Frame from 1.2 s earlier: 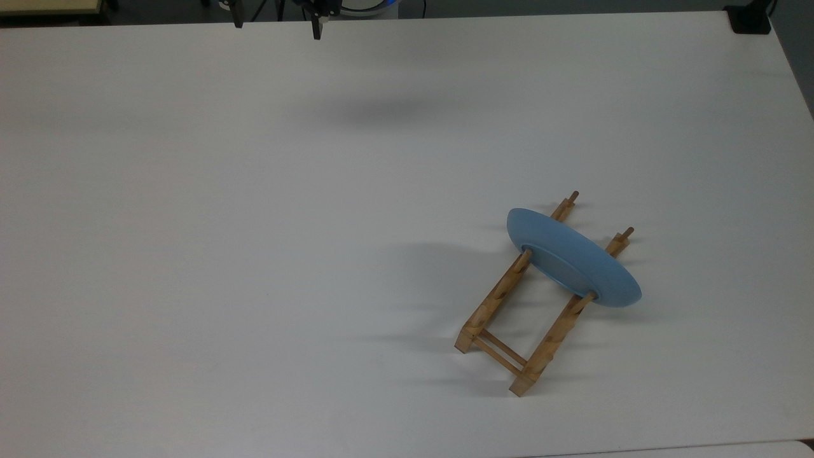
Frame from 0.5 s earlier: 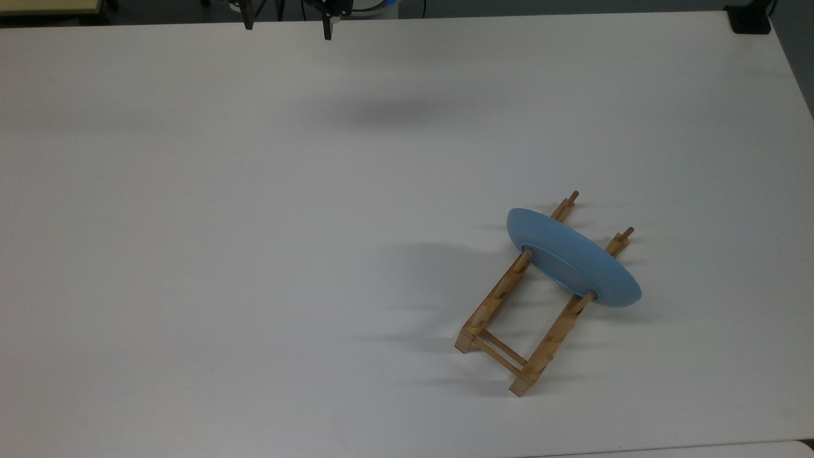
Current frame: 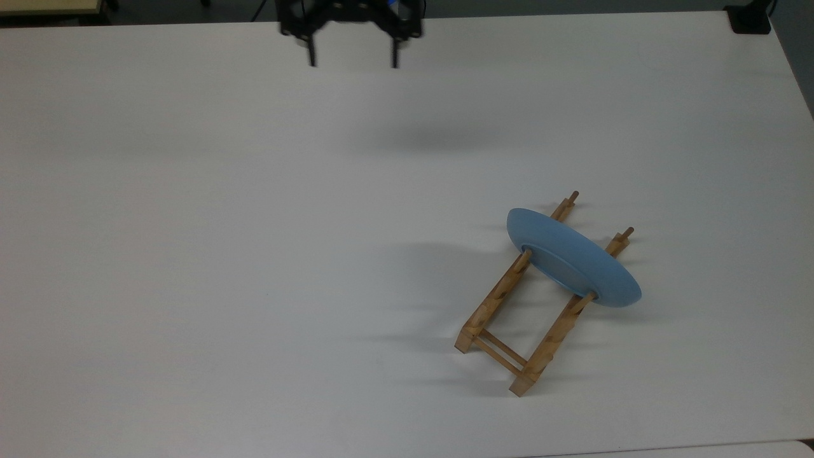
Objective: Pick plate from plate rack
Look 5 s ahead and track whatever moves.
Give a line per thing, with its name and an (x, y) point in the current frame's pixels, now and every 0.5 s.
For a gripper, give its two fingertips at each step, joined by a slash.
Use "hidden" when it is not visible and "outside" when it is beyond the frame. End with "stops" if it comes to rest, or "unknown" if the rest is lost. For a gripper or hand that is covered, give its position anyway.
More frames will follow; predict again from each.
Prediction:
blue plate: (574, 257) (574, 257) (574, 257) (578, 259) (583, 262) (584, 262) (584, 262) (579, 261) (591, 250) (579, 234) (532, 216)
gripper: (318, 62)/(392, 64) (417, 119)/(488, 124) (473, 164)/(530, 177) (485, 202)/(525, 214) (488, 189)/(529, 202) (507, 190)/(546, 202) (518, 214)/(538, 220) (523, 219)/(525, 220) (526, 212)/(529, 213) (523, 182)/(527, 183) (457, 175)/(460, 176)

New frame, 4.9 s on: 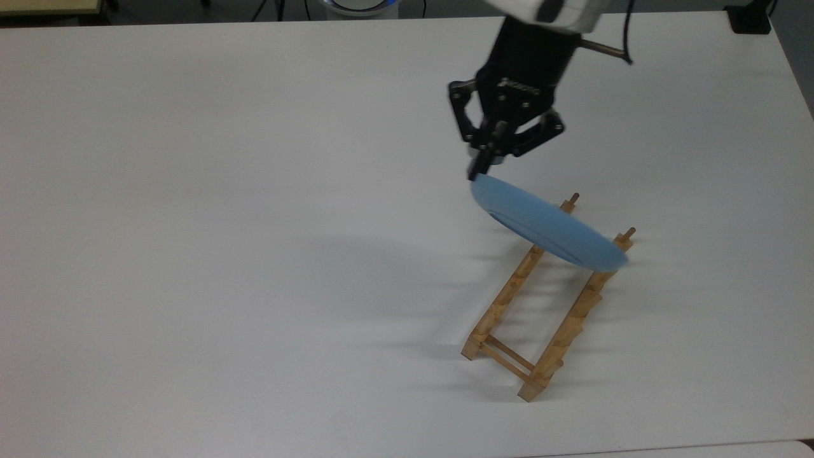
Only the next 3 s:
blue plate: (548, 223) (450, 178) (384, 115) (376, 114) (377, 124) stops
gripper: (469, 177)/(472, 178) (361, 142)/(365, 142) (315, 121)/(318, 120) (325, 140)/(327, 139) (327, 150)/(332, 145) (302, 153)/(341, 136) (278, 69)/(347, 72)

